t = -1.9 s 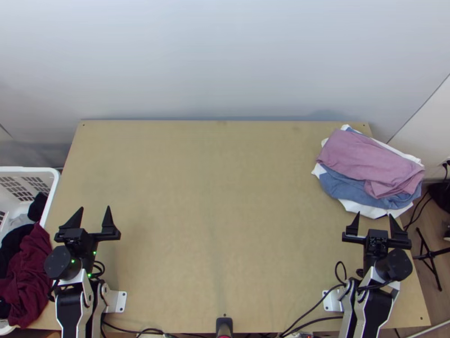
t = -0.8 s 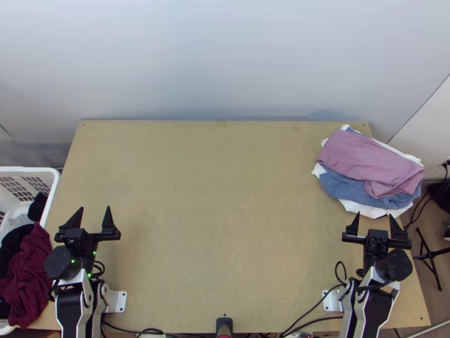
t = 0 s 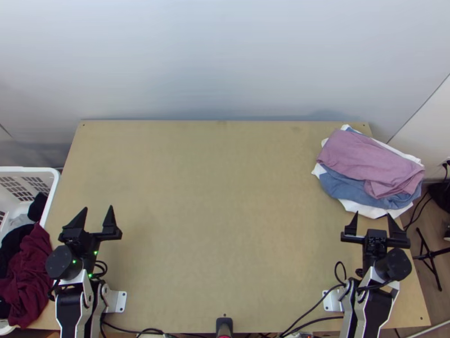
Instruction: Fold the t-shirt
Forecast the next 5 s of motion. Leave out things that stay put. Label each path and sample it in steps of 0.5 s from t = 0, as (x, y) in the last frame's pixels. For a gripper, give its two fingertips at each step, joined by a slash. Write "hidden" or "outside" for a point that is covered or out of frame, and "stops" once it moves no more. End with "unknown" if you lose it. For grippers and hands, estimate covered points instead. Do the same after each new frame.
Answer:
maroon t-shirt: (26, 276) (26, 276) (26, 276) (26, 276) (26, 276) (26, 276) (26, 276) (25, 276) (24, 275) (20, 264) (41, 245)
robot's left gripper: (92, 210)/(117, 209) (92, 209)/(118, 209) (60, 206)/(91, 205) (27, 225)/(58, 220) outside/(19, 247) outside/(21, 273) (5, 289)/(27, 280) (12, 288)/(20, 285) (14, 285)/(14, 285) outside (23, 195)/(23, 195)
robot's right gripper: (356, 211)/(388, 213) (356, 211)/(388, 211) (371, 195)/(407, 195) (376, 175)/(413, 174) (369, 181)/(405, 178) (367, 181)/(401, 178) (369, 181)/(404, 178) (371, 181)/(406, 178) (373, 184)/(409, 181) (373, 184)/(408, 184) (368, 193)/(403, 194)

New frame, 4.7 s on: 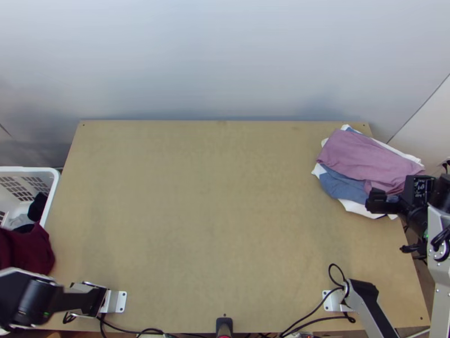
maroon t-shirt: (18, 258) (57, 236) (97, 215) (150, 225) (153, 225) (153, 225) (153, 225) (153, 225) (153, 225) (153, 225) (161, 219)
robot's left gripper: outside (48, 174)/(48, 174) (165, 175)/(165, 175) (242, 206)/(251, 212) (206, 183)/(226, 192) (97, 187)/(118, 186) (56, 207)/(77, 201) (59, 216)/(78, 210) (67, 217)/(78, 214) (74, 215)/(74, 215) (87, 169)/(87, 169)
robot's right gripper: (369, 187)/(404, 187) (370, 195)/(406, 197) (366, 205)/(400, 207) (359, 207)/(392, 209) (351, 206)/(382, 206) (343, 200)/(374, 198) (343, 196)/(374, 194) (343, 193)/(374, 191) (343, 192)/(374, 190) stops

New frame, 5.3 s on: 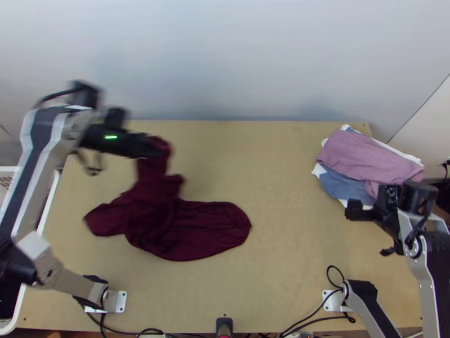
maroon t-shirt: (167, 215) (194, 221) (221, 228) (226, 229) (226, 229) (226, 229) (226, 229) (229, 225) (249, 206) (293, 194) (290, 201)
robot's left gripper: (157, 154)/(157, 154) (278, 202)/(280, 204) (267, 212)/(285, 226) (195, 191)/(214, 200) (175, 191)/(196, 198) (160, 195)/(181, 201) (153, 199)/(175, 204) (152, 201)/(173, 207) (163, 204)/(183, 212) (176, 204)/(196, 214) (205, 198)/(222, 209)
robot's right gripper: (346, 198)/(378, 197) (367, 220)/(400, 226) (366, 226)/(399, 233) (328, 216)/(356, 211) (274, 209)/(294, 195) (234, 207)/(249, 192) (225, 206)/(234, 196) (227, 191)/(227, 191) (277, 131)/(277, 131) (357, 129)/(357, 129) (354, 153)/(354, 153)

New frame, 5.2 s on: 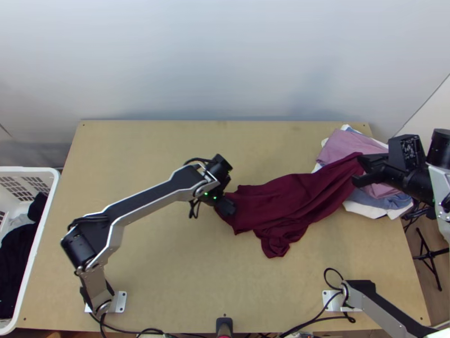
maroon t-shirt: (288, 204) (289, 206) (262, 196) (239, 176) (235, 194) (236, 216) (238, 217) (240, 216) (243, 215) (243, 215) (240, 212)
robot's left gripper: (214, 199)/(230, 210) (225, 200)/(226, 201) (189, 161)/(189, 161) (120, 108)/(120, 108) (170, 188)/(170, 188) (183, 244)/(199, 261) (172, 212)/(187, 227) (164, 208)/(179, 224) (172, 210)/(184, 225) (180, 213)/(188, 224) (180, 211)/(180, 211)
robot's right gripper: (355, 155)/(356, 155) (357, 160)/(357, 160) (329, 157)/(330, 156) (348, 123)/(348, 123) (326, 184)/(327, 184) (330, 216)/(331, 216) (335, 220)/(335, 220) (350, 215)/(350, 215) (355, 214)/(356, 213) (355, 210)/(355, 210) (352, 208)/(352, 208)

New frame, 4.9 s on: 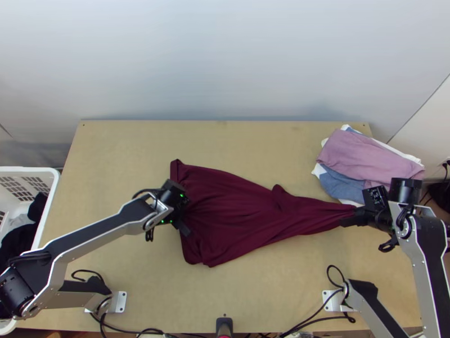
maroon t-shirt: (243, 215) (231, 201) (216, 171) (203, 189) (203, 206) (206, 219) (207, 224) (207, 224) (206, 222) (205, 219) (206, 201)
robot's left gripper: (183, 213)/(183, 213) (148, 171)/(148, 171) (62, 118)/(62, 118) (66, 138)/(66, 138) (114, 190)/(114, 190) (136, 209)/(136, 209) (130, 207)/(130, 207) (125, 204)/(125, 204) (124, 205)/(124, 205) (120, 202)/(120, 202) (82, 173)/(82, 173)
robot's right gripper: (353, 209)/(354, 209) (345, 187)/(345, 187) (366, 142)/(366, 142) (342, 187)/(342, 187) (313, 257)/(328, 243) (304, 263)/(319, 244) (274, 253)/(284, 237) (258, 248)/(265, 237) (258, 249)/(263, 241) (264, 238)/(264, 238) (285, 176)/(285, 176)

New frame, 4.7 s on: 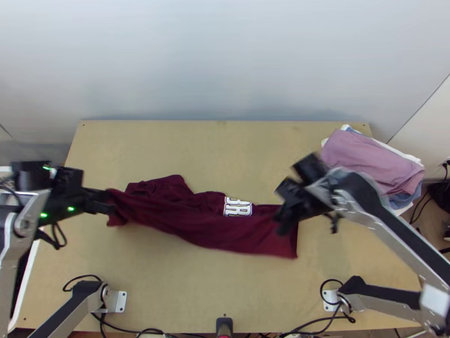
maroon t-shirt: (204, 218) (208, 190) (212, 163) (227, 199) (221, 226) (208, 212) (208, 205) (207, 207) (206, 212) (206, 216) (206, 216)
robot's left gripper: (111, 194)/(111, 194) (62, 150)/(62, 150) (38, 112)/(38, 112) (34, 138)/(34, 138) (34, 181)/(34, 181) (89, 136)/(89, 136) (123, 137)/(123, 137) (134, 153)/(134, 153) (132, 160)/(132, 160) (135, 182)/(135, 182) (125, 188)/(144, 191)
robot's right gripper: (269, 222)/(269, 222) (303, 152)/(303, 152) (382, 127)/(382, 127) (437, 169)/(437, 169) (442, 212)/(442, 212) (334, 147)/(334, 147) (302, 133)/(302, 133) (289, 142)/(289, 142) (285, 159)/(285, 159) (286, 182)/(286, 182) (278, 192)/(293, 184)

